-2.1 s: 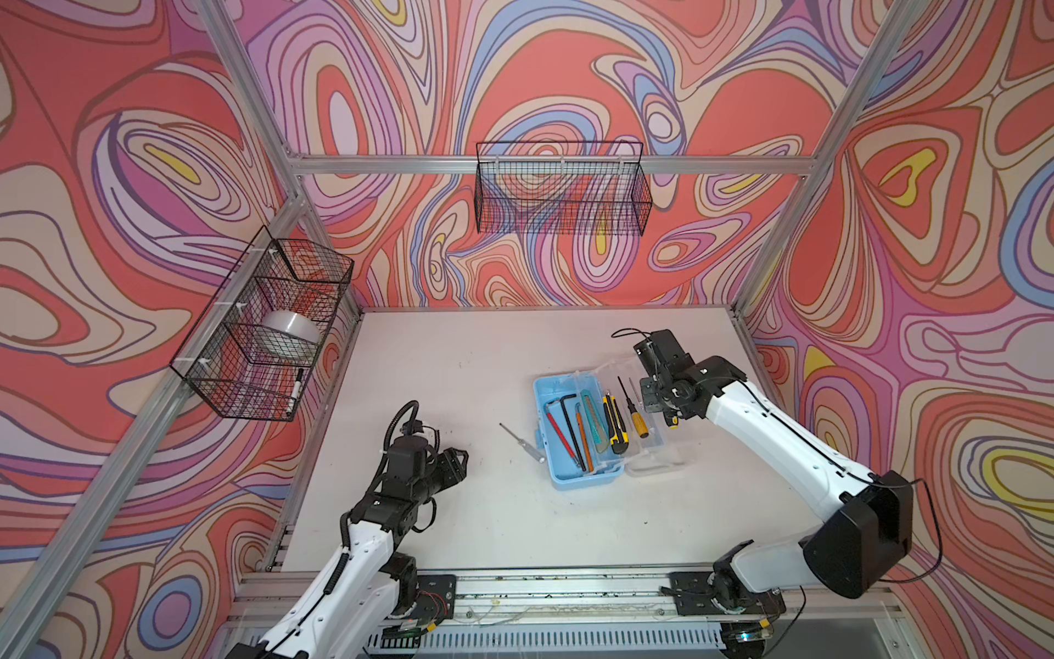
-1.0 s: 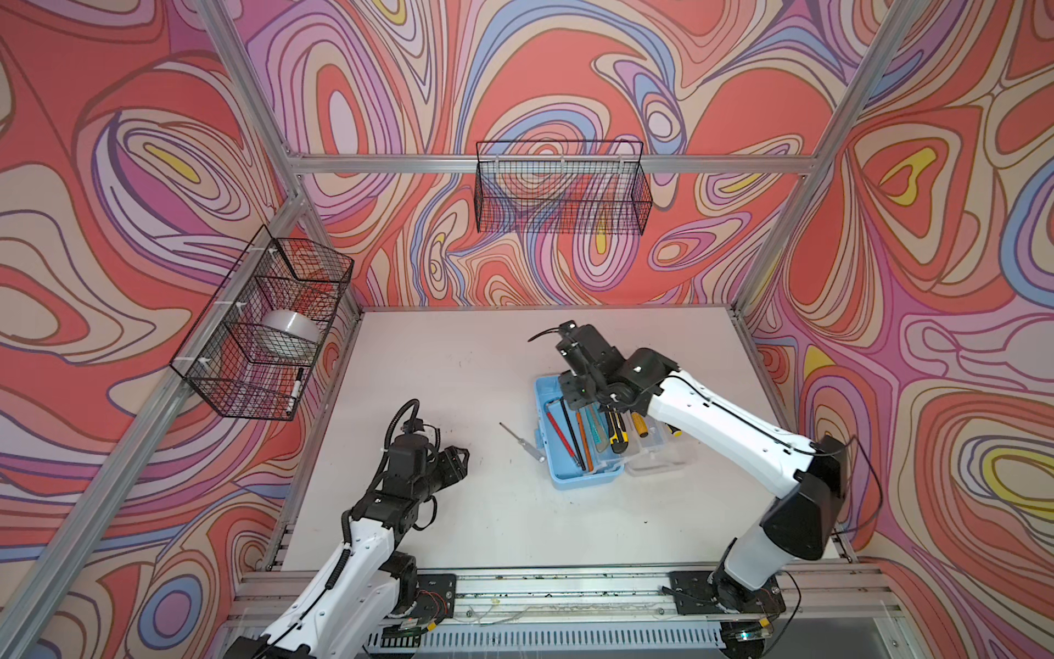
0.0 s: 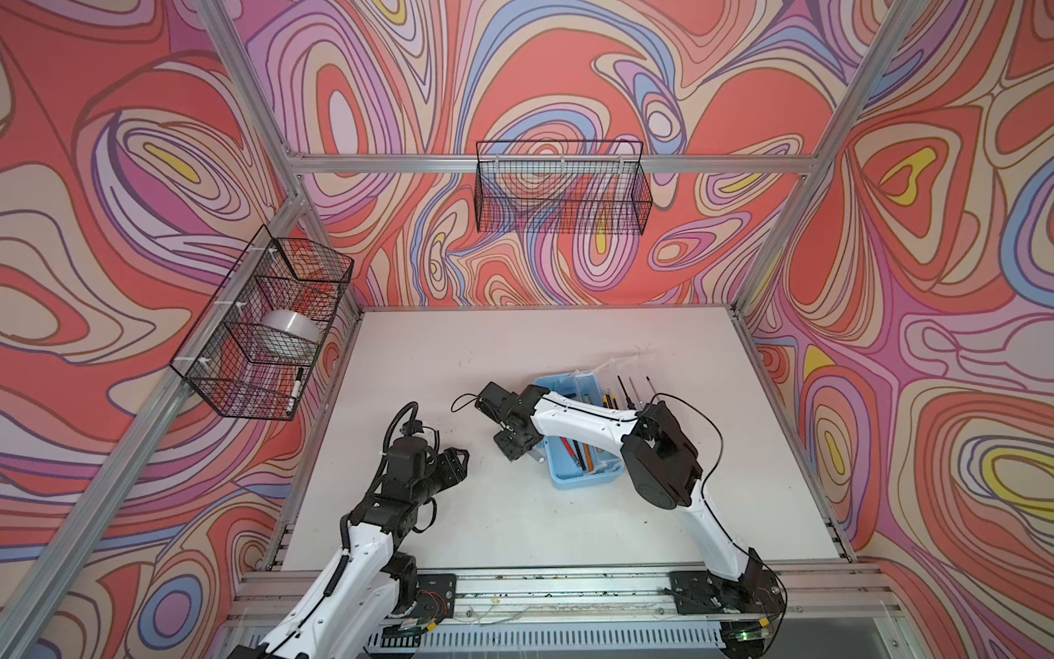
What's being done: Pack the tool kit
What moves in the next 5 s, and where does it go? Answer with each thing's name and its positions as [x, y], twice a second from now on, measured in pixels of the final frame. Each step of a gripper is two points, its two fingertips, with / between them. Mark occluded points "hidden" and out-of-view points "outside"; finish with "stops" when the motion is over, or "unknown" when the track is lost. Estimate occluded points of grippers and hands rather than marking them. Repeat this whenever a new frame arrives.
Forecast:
clear-handled screwdriver: [522, 442] [522, 443] [521, 449] [518, 451] [574, 434] [645, 414] stops
robot's left gripper: [448, 463]/[467, 454] [448, 463]/[466, 454] [448, 463]/[467, 454] [448, 462]/[467, 454] [448, 462]/[467, 454] [449, 464]/[467, 455] [450, 464]/[468, 455] [451, 465]/[469, 456] [462, 443]/[480, 435] [493, 408]/[513, 402] [511, 395]/[530, 390]
robot's right gripper: [514, 448]/[524, 440] [512, 448]/[521, 441] [516, 456]/[521, 452] [514, 454]/[517, 452] [522, 418]/[526, 416] [655, 390]/[659, 389] [661, 400]/[666, 399] [656, 407]/[670, 405] [690, 389]/[705, 393] [720, 443]/[731, 456] [699, 458]/[707, 469]

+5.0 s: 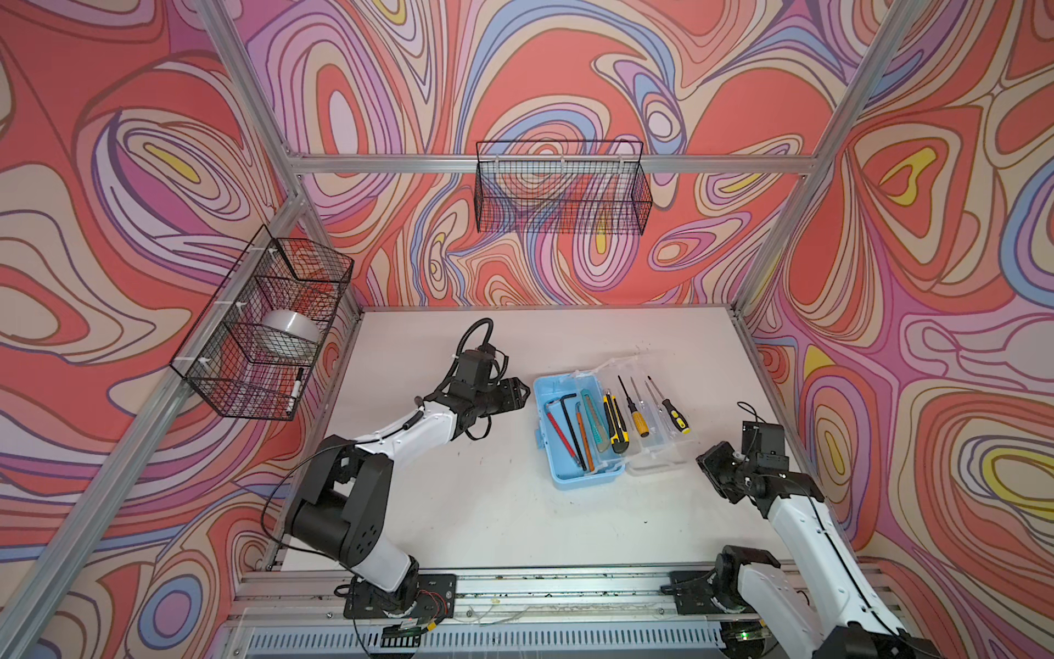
clear-handled screwdriver: [649, 409] [649, 409] [649, 409] [647, 407] [646, 405] [647, 397] [629, 394] [608, 393] [591, 392] hidden hidden
blue toolbox with clear lid: [608, 423] [608, 423] [608, 423] [608, 422] [609, 418] [611, 415] [603, 411] [589, 404] [578, 401] stops
robot's left gripper: [510, 396]/[529, 391] [525, 389]/[543, 385] [533, 391]/[548, 387] [535, 391]/[544, 388] [538, 387]/[544, 385] [541, 387]/[546, 385] [537, 386]/[541, 385] [535, 378]/[539, 377] [532, 377]/[537, 376] [548, 383]/[552, 382] [535, 395]/[539, 393]
robot's right gripper: [699, 459]/[708, 471] [693, 446]/[700, 457] [682, 455]/[687, 462] [684, 451]/[687, 454] [693, 450]/[693, 450] [698, 440]/[699, 440] [691, 427]/[691, 427] [676, 430]/[676, 430] [625, 410]/[626, 410] [559, 429]/[559, 429] [611, 387]/[619, 389]

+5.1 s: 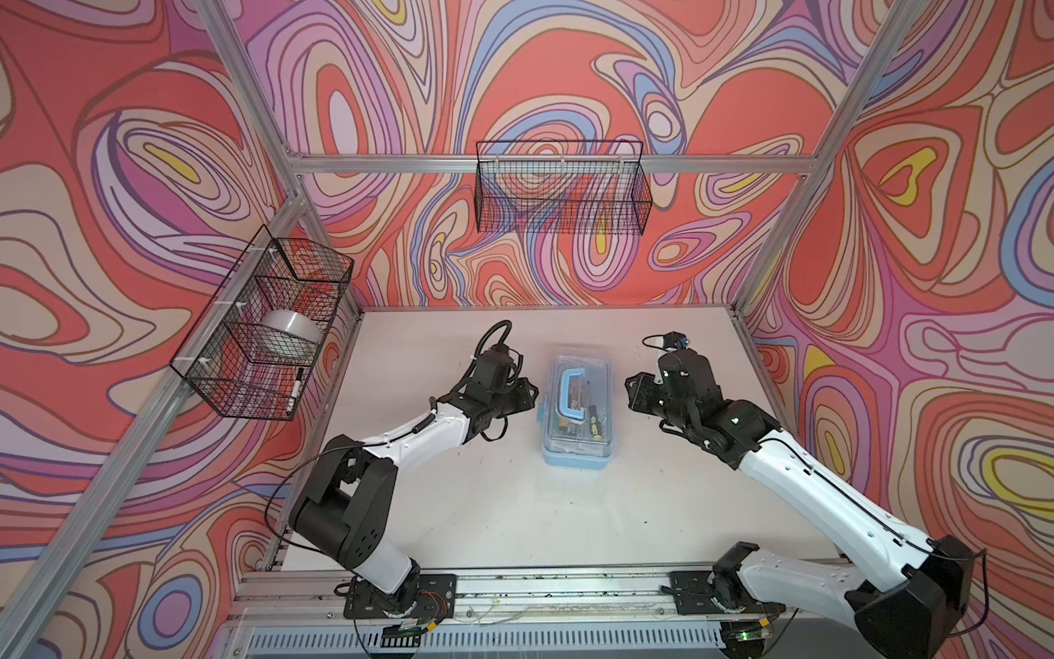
robot's left gripper: [531, 393]/[538, 391] [543, 401]/[550, 400] [549, 410]/[556, 409] [540, 427]/[559, 426] [499, 444]/[533, 448] [508, 435]/[540, 441] [520, 431]/[550, 437] [516, 425]/[547, 430] [511, 424]/[541, 428] [508, 413]/[539, 417] [505, 412]/[535, 415]
robot's right gripper: [627, 382]/[636, 384] [619, 393]/[627, 396] [617, 390]/[625, 392] [617, 389]/[624, 391] [614, 392]/[621, 394] stops

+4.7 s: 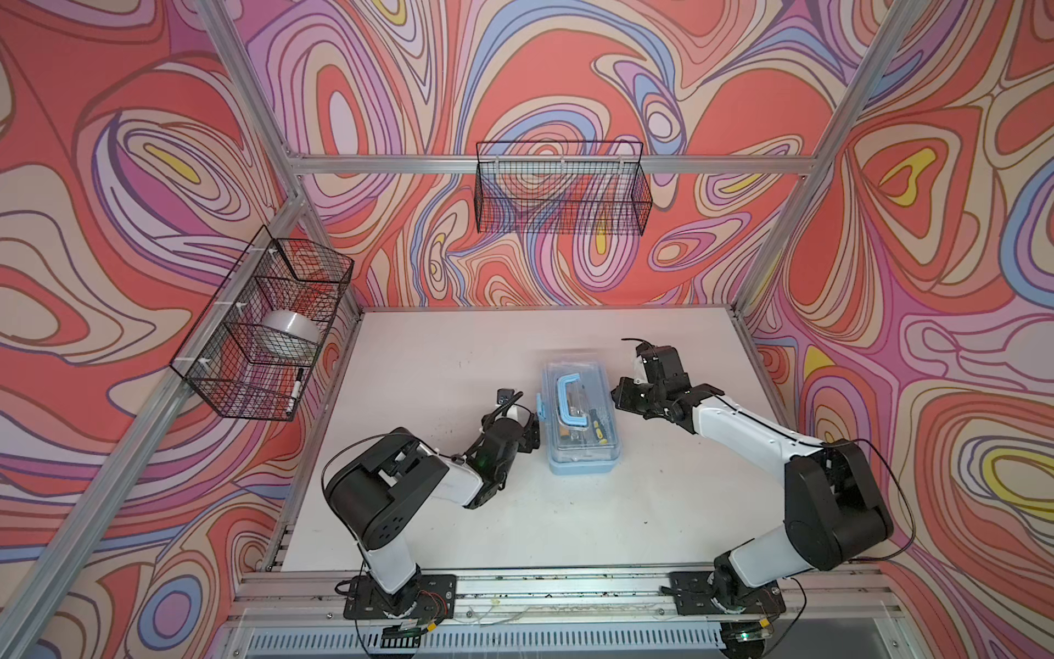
robot's left gripper: [506, 411]/[537, 414] [507, 412]/[536, 414] [511, 410]/[537, 410] [515, 408]/[538, 407] [519, 410]/[541, 408] [529, 406]/[547, 403] [534, 404]/[545, 402] [538, 400]/[548, 397] [540, 401]/[547, 399] [541, 401]/[547, 400] [541, 412]/[547, 410]

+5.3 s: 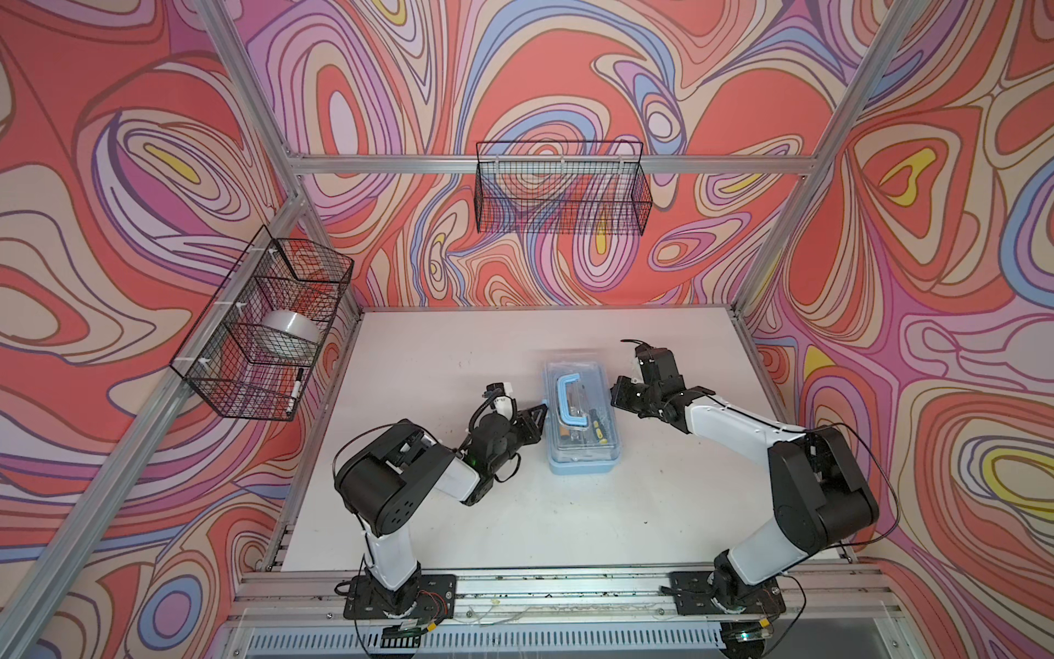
robot's left gripper: [541, 410]/[547, 408] [541, 412]/[547, 410] [544, 411]/[549, 409] [546, 403]/[551, 401] [548, 402]/[553, 399] [543, 403]/[550, 400] [535, 409]/[547, 402] [520, 397]/[544, 393] [473, 404]/[508, 399] [413, 439]/[456, 429] [377, 416]/[420, 406]
robot's right gripper: [609, 393]/[610, 394] [621, 396]/[627, 399] [610, 405]/[614, 408] [606, 406]/[609, 409] [605, 398]/[607, 402] [604, 401]/[606, 404] [606, 408]/[609, 412] [609, 394]/[614, 397] [616, 396]/[632, 402] [645, 401]/[667, 408] [651, 402]/[679, 412]

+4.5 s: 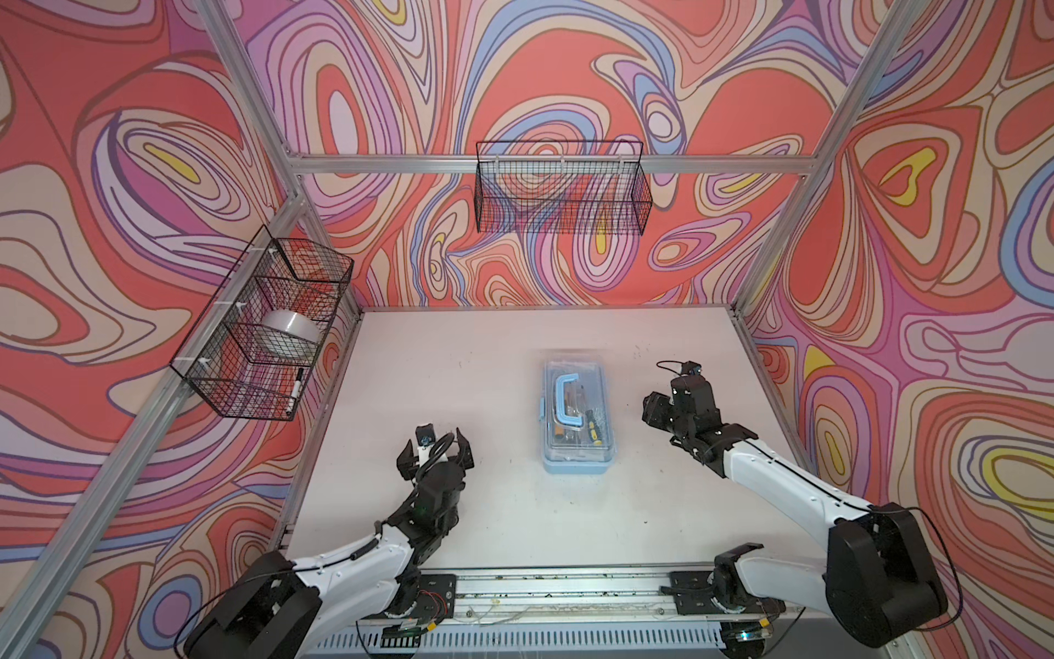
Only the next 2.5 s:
robot's left gripper: [413, 439]/[456, 429] [377, 416]/[420, 406] [393, 395]/[434, 390] stops
robot's right gripper: [645, 401]/[667, 408] [651, 402]/[679, 412] [650, 402]/[686, 412] [664, 395]/[705, 401] [672, 385]/[710, 390] [667, 378]/[704, 381]

